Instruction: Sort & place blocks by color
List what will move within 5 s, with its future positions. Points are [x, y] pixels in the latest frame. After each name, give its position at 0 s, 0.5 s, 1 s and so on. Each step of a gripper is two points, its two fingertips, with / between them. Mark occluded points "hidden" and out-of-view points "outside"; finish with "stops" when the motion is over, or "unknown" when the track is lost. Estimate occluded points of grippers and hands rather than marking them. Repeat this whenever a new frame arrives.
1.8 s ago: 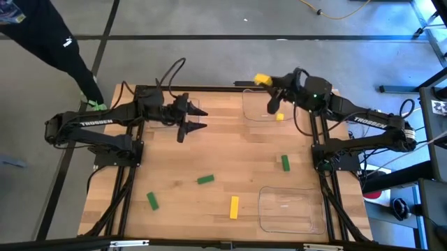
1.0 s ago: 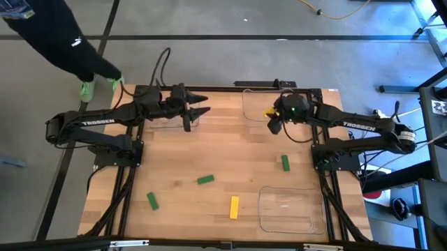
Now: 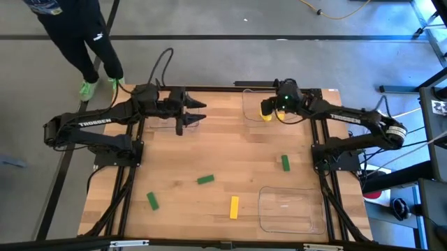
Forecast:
robot's left gripper: [206, 106]/[206, 116] [209, 128]/[208, 137] [207, 127]/[207, 137] [203, 128]/[205, 137] [202, 133]/[202, 134] [203, 128]/[203, 128] [204, 123]/[204, 123] [205, 121]/[205, 121] [205, 121]/[205, 121] [204, 122]/[204, 122] [190, 109]/[190, 109]
robot's right gripper: [262, 101]/[269, 99] [245, 144]/[245, 133] [245, 158]/[244, 147] [225, 200]/[235, 193] [226, 214]/[239, 213] [223, 203]/[236, 202] [228, 194]/[241, 190] [229, 204]/[241, 198] [228, 208]/[240, 204] [228, 208]/[240, 205] [230, 201]/[235, 198]

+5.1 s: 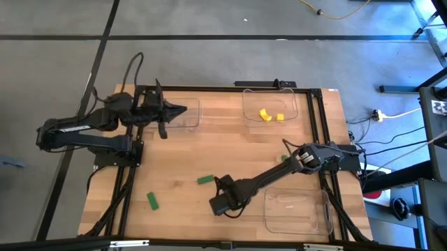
long yellow block: hidden hidden hidden [255, 127] [258, 112] [268, 102] [272, 104] [269, 108] stops
robot's left gripper: [187, 108]/[187, 108] [192, 111]/[192, 111] [200, 110]/[200, 110] stops
robot's right gripper: [229, 199]/[234, 196] [240, 164]/[243, 159] [253, 137]/[255, 133] [253, 128]/[254, 123] [253, 124]/[254, 119] [270, 96]/[274, 93] [268, 106]/[273, 104] [265, 108]/[273, 106] [259, 105]/[269, 100] [254, 127]/[254, 116] [255, 131]/[254, 118]

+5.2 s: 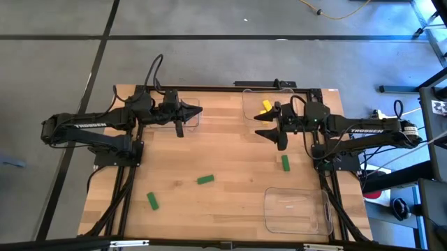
green block: [286, 163] [286, 163] [286, 163] [286, 163] [286, 163] [275, 162] [248, 149] [236, 139] [235, 135] [253, 165] hidden
robot's left gripper: [202, 109]/[202, 109] [202, 109]/[202, 109] [202, 109]/[202, 109] [202, 109]/[202, 109] [202, 109]/[202, 109] [202, 109]/[202, 109] [203, 117]/[203, 117] [203, 119]/[203, 125] stops
robot's right gripper: [255, 131]/[254, 118] [255, 133]/[256, 124] [283, 159]/[294, 155] [280, 166]/[293, 163] [282, 167]/[291, 165] [279, 166]/[282, 164] [239, 153]/[239, 150] [233, 138]/[234, 134] [233, 137]/[234, 133] [251, 169]/[251, 165] [297, 233]/[300, 229]

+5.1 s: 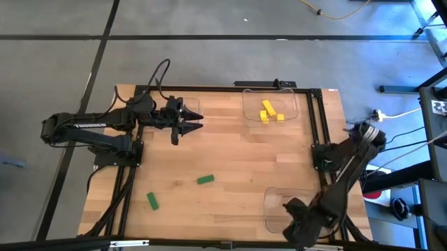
robot's left gripper: [203, 118]/[203, 125] [203, 118]/[203, 125] [203, 116]/[203, 123] [203, 116]/[203, 123] [203, 118]/[203, 125] [203, 117]/[203, 124] [203, 117]/[203, 124] [203, 117]/[203, 126] [205, 148]/[206, 156] [212, 179]/[213, 188] [208, 174]/[210, 182]
robot's right gripper: [299, 233]/[303, 230] [290, 213]/[295, 212] [280, 213]/[285, 212] [279, 214]/[288, 212] [276, 203]/[279, 197] [236, 137]/[238, 128] [236, 132]/[236, 123] [236, 132]/[236, 124] [236, 127]/[237, 117] [236, 120]/[239, 111] [236, 121]/[239, 112]

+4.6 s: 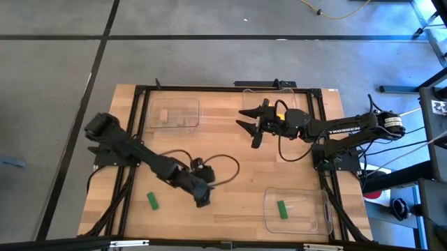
green block: hidden hidden hidden hidden hidden [202, 141] [207, 133] [215, 132] [231, 136] [233, 135] [239, 134]
robot's left gripper: [213, 180]/[214, 188] [207, 175]/[209, 183] [207, 174]/[208, 182] [203, 174]/[204, 180] [199, 167]/[199, 171] [202, 137]/[203, 141] [207, 129]/[208, 133] [216, 131]/[216, 134] [234, 134]/[234, 138] [234, 133]/[234, 137] [231, 131]/[231, 138]
robot's right gripper: [236, 120]/[239, 112] [236, 121]/[239, 112] [236, 122]/[239, 114] [236, 122]/[239, 114] [236, 122]/[238, 114] [235, 131]/[236, 123] [235, 133]/[235, 125] [236, 134]/[235, 127] [230, 135]/[230, 126] [230, 132]/[230, 128] [233, 132]/[233, 127]

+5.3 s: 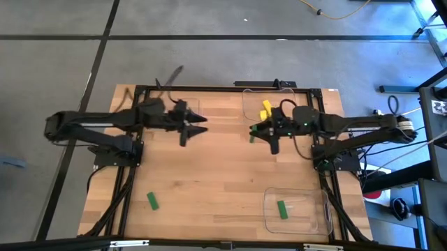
green block: [253, 134] [259, 137] [259, 146] [263, 160] [284, 191] hidden [305, 211] [303, 211] stops
robot's left gripper: [208, 121]/[209, 129] [189, 114]/[190, 123] [189, 112]/[190, 121] [189, 113]/[190, 121] [189, 113]/[190, 121] [189, 111]/[190, 120] [188, 110]/[190, 118] [188, 109]/[190, 118] [188, 109]/[190, 118] [190, 120]/[189, 129] [190, 114]/[190, 123]
robot's right gripper: [249, 133]/[250, 128] [256, 136]/[256, 132] [256, 145]/[255, 141] [260, 160]/[259, 156] [279, 190]/[278, 186] [298, 215]/[300, 210] [299, 208]/[303, 206] [301, 207]/[305, 205] [300, 217]/[309, 212] [272, 177]/[276, 171] [251, 145]/[252, 136]

